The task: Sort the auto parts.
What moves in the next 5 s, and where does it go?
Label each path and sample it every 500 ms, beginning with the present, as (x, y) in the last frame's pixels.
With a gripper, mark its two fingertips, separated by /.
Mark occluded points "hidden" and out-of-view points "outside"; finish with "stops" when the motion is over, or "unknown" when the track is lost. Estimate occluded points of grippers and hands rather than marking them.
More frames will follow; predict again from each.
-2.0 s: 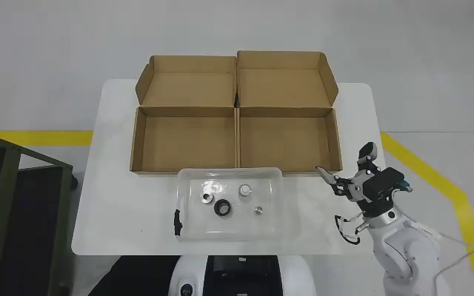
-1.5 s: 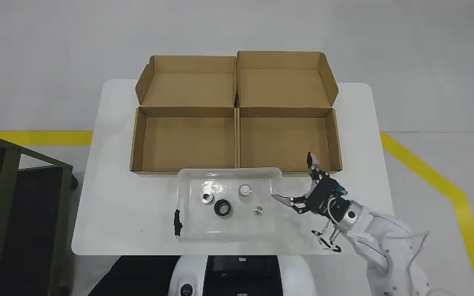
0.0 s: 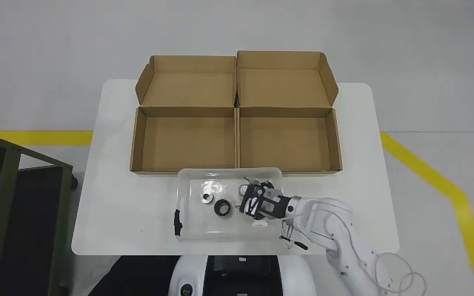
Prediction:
white plastic bottle: (244, 192) (243, 194) (236, 197) (229, 187) (253, 163) (290, 139) (278, 131) (270, 127) (267, 129) (264, 132) (261, 136)
robot's right gripper: (236, 210)/(248, 178) (236, 200)/(241, 186) (227, 209)/(232, 192) (214, 200)/(219, 180) (255, 164)/(262, 142) (285, 147)/(292, 126) (266, 138)/(274, 122) (264, 128)/(274, 118) (261, 127)/(271, 119) (253, 135)/(263, 127) (247, 143)/(268, 126)

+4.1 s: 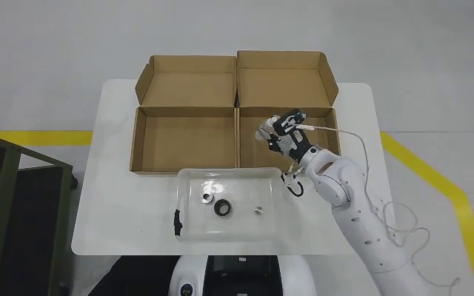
white plastic bottle: (267, 129) (264, 133) (260, 137) stops
small yellowish part with metal tip: (258, 211) (258, 211) (258, 211) (258, 211) hidden hidden (258, 211) (258, 211) (258, 211) (257, 210) (251, 204)
robot's right gripper: (259, 129)/(269, 121) (252, 136)/(263, 127) (245, 144)/(272, 123) (243, 159)/(276, 120) (245, 207)/(265, 156) (254, 221)/(267, 172) (255, 227)/(262, 178) (255, 227)/(258, 183) (254, 219)/(256, 192) (255, 215)/(255, 199) (249, 203)/(250, 198)

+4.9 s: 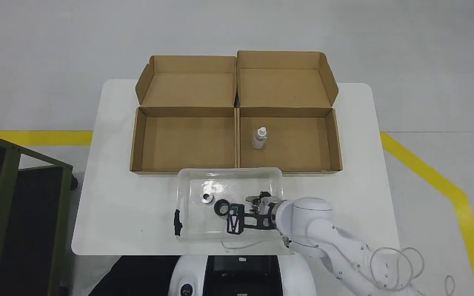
small yellowish part with metal tip: (254, 209) (241, 184) (238, 161) (263, 140) (295, 127) (310, 121) (298, 125) hidden hidden (280, 146) (277, 148)
robot's right gripper: (251, 207)/(251, 202) (235, 183)/(237, 178) (227, 164)/(229, 158) (261, 138)/(265, 132) (299, 127)/(302, 121) (308, 122)/(312, 116) (294, 125)/(299, 121) (293, 129)/(297, 125) (281, 140)/(284, 136) (275, 146)/(278, 142) (271, 147)/(277, 139)

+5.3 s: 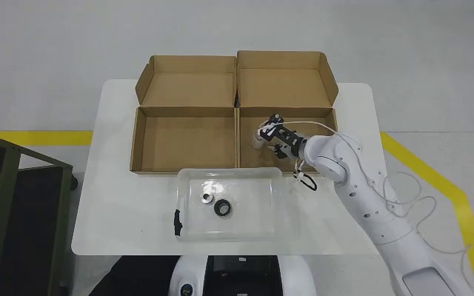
dark hollow cylinder: (223, 208) (223, 208) (223, 208) (223, 208) (223, 208) (223, 208) (222, 207) (219, 206) (218, 200) (219, 186) (227, 161)
robot's right gripper: (267, 148)/(278, 134) (267, 149)/(279, 133) (255, 180)/(265, 157) (243, 210)/(248, 185) (232, 219)/(236, 190) (223, 232)/(228, 186) (217, 224)/(221, 190) (215, 218)/(216, 198) (217, 211)/(220, 190) (213, 197)/(217, 174) (221, 173)/(227, 150)

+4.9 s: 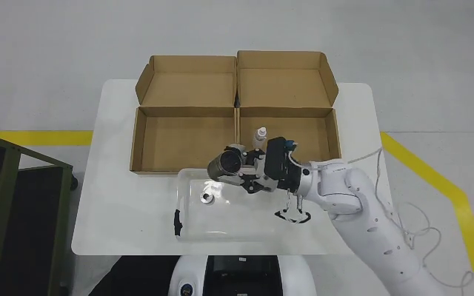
dark hollow cylinder: (224, 164) (238, 149) (248, 142) (227, 142) (215, 139) (212, 141) (214, 146) (216, 150) hidden (216, 150) (216, 150)
robot's right gripper: (219, 176)/(224, 153) (232, 160)/(238, 139) (244, 151)/(249, 131) (218, 151)/(227, 132) (205, 145)/(216, 128) (207, 150)/(216, 135) (207, 155)/(216, 141) (207, 157)/(219, 138) (197, 157)/(212, 129) (197, 200)/(209, 154) (202, 220)/(209, 178)

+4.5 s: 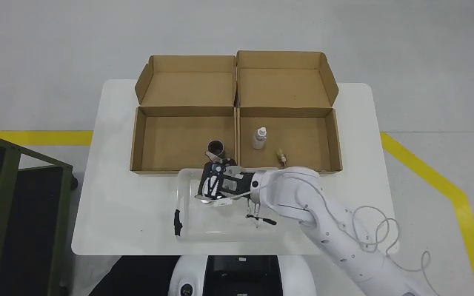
silver metal bushing: (207, 198) (207, 198) (207, 198) (207, 198) (203, 199) (209, 184) (222, 169) (238, 156) (245, 146) (221, 146) (201, 150)
robot's right gripper: (197, 200)/(209, 154) (202, 220)/(209, 178) (202, 214)/(208, 180) (202, 206)/(205, 187) (197, 207)/(199, 194) (200, 193)/(203, 177) (222, 171)/(227, 155) (245, 155)/(249, 140) (243, 152)/(248, 138) (216, 151)/(223, 139) (191, 153)/(197, 141)

